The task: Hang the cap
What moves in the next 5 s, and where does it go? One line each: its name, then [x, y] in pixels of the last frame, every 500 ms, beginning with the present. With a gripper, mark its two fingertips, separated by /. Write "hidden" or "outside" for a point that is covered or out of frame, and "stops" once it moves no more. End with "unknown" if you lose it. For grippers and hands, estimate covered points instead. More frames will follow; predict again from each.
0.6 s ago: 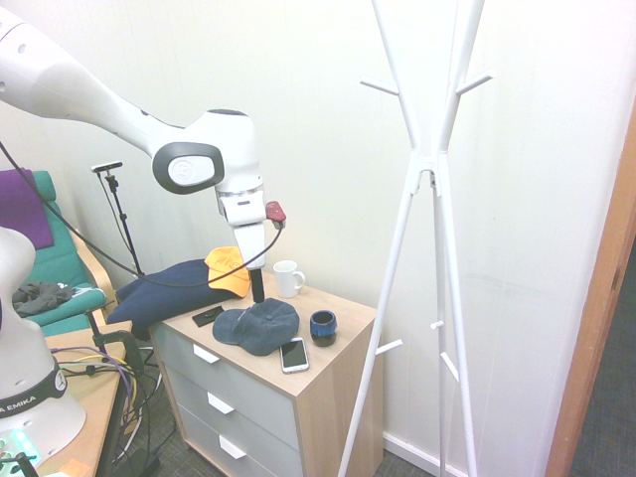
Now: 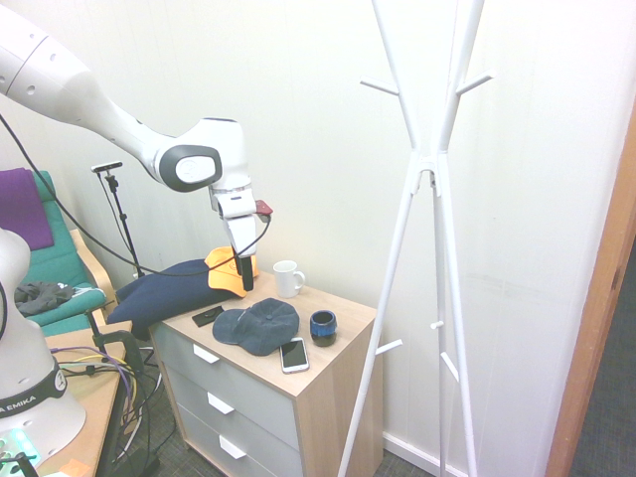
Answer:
dark blue baseball cap: [258, 326] [258, 326] [258, 326] [258, 326] [258, 326] [257, 326] [258, 324] [277, 272] [299, 201] [317, 107] [334, 71]
gripper: [249, 288]/[242, 274] [233, 299]/[216, 292] [250, 318]/[229, 315] [263, 320]/[242, 316] [261, 320]/[242, 316] [253, 321]/[242, 319] [248, 320]/[244, 319] [257, 269]/[257, 269] [282, 194]/[282, 194] [293, 79]/[293, 80] [312, 38]/[312, 38]

